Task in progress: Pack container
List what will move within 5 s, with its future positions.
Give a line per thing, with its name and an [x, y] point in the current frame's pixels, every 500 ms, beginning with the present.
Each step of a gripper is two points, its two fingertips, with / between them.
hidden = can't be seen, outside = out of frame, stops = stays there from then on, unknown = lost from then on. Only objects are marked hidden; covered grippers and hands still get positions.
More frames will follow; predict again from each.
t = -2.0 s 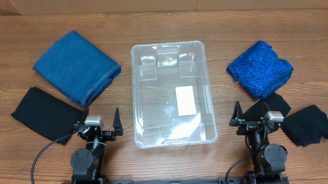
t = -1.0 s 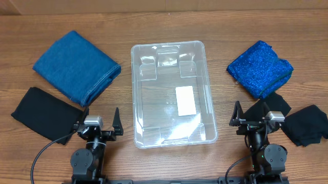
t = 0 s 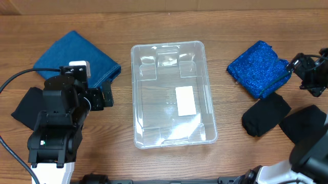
blue sequined cloth: [260, 70] [258, 70] [249, 67] [194, 61] [186, 69] [179, 78] [172, 86] stops
large folded black cloth: [48, 115] [48, 115] [48, 115] [48, 115] [48, 115] [48, 115] [48, 115] [48, 115] [49, 113] [58, 95] [71, 66]
robot's left gripper: [75, 83]/[107, 79] [75, 83]/[107, 79] [75, 83]/[107, 79] [75, 83]/[107, 79] [75, 83]/[107, 79] [76, 84]/[107, 80] [65, 99]/[96, 89] [24, 150]/[30, 121] [39, 148]/[46, 124] [47, 124]/[48, 123] [54, 82]/[54, 81]
robot's right gripper: [285, 67]/[304, 84] [264, 70]/[277, 85] [261, 69]/[263, 72] [202, 61]/[205, 60] [168, 83]/[170, 82] [177, 79]/[199, 73] [262, 48]/[291, 61] [275, 54]/[302, 69] stops

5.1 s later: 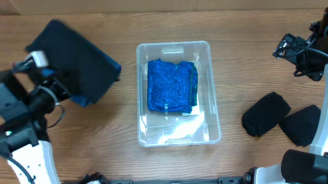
large folded black cloth: [73, 60] [165, 84] [179, 108] [177, 119] stops
small folded black cloth: [266, 114] [266, 114] [266, 114] [266, 114] [266, 114] [266, 114] [264, 113] [259, 66] [177, 60] [159, 75] [161, 75]
robot's left gripper: [72, 70]/[72, 70] [166, 94]/[166, 94] [170, 116]/[170, 117] [176, 69]/[184, 95] [49, 55]/[83, 49] [51, 57]/[84, 51] [52, 58]/[85, 52] [52, 59]/[85, 54] stops
robot's right gripper: [275, 53]/[302, 68] [275, 53]/[302, 68] [275, 53]/[302, 68] [275, 53]/[302, 68] [314, 89]/outside [266, 112]/[277, 134] [259, 112]/[263, 122] [263, 73]/[263, 73] [179, 64]/[179, 64] [157, 78]/[162, 78] [169, 63]/[194, 60]

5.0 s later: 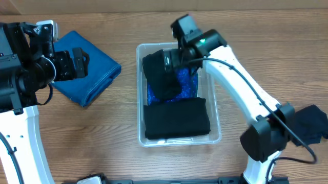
small folded black cloth: [305, 125] [305, 125] [302, 121] [288, 94] [233, 65] [180, 71] [189, 75] [192, 78] stops
robot's left gripper: [53, 60]/[86, 55] [53, 60]/[86, 55] [53, 60]/[86, 55] [53, 60]/[86, 55] [53, 60]/[86, 55] [53, 60]/[86, 55] [53, 60]/[86, 55] [53, 60]/[86, 55] [53, 60]/[86, 55] [53, 61]/[86, 55] [23, 81]/[45, 60]
robot's right gripper: [169, 63]/[194, 60] outside [302, 123]/[306, 147] [291, 111]/[291, 112] [218, 51]/[219, 51] [184, 71]/[185, 71] [186, 75]/[207, 73] [187, 58]/[203, 54] [193, 95]/[195, 95] [201, 32]/[231, 32] [276, 47]/[301, 64]

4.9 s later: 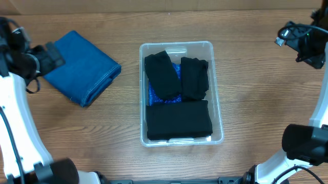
folded blue jeans: [77, 68] [78, 68] [82, 66] [86, 64] [90, 62] [105, 59] [140, 52] [173, 71] [185, 70] [187, 73] [187, 79]
robot's left gripper: [31, 75]/[57, 57] [47, 93]/[60, 74] [55, 89]/[66, 72] [67, 85]/[72, 74] [75, 78]/[77, 75] [60, 57]/[63, 55] [106, 44]/[109, 45] [166, 64]/[168, 64] [172, 57]/[174, 57] [176, 63]/[178, 62] [170, 75]/[172, 74]
robot's right gripper: [277, 43]/[304, 59] [269, 52]/[293, 67] [268, 53]/[293, 68] stops

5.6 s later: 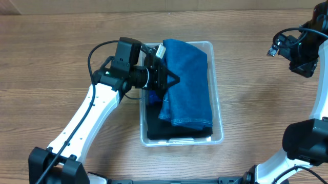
folded blue jeans: [187, 85] [181, 88] [177, 90] stops
robot's left gripper: [178, 74]/[179, 73] [148, 73]/[161, 67] [128, 56]/[154, 61] [159, 70]/[170, 77] [92, 35]/[125, 38] [49, 75]/[78, 63] [64, 119]/[94, 110] [68, 127]/[98, 118] [68, 127]/[98, 118] [68, 128]/[98, 118] [73, 126]/[103, 118]
robot's right gripper: [268, 55]/[293, 70] [268, 55]/[293, 70] [268, 55]/[293, 70] [268, 55]/[293, 70] [252, 49]/[277, 59] [235, 46]/[262, 51] [237, 116]/[264, 120] [235, 126]/[262, 130] [239, 116]/[266, 117] [240, 101]/[267, 103] [240, 101]/[267, 103]

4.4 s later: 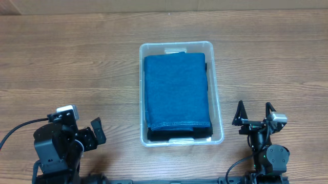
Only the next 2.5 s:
robot's left gripper: [68, 128]/[98, 118] [73, 126]/[103, 118] [86, 107]/[115, 105] [84, 110]/[112, 107] stops

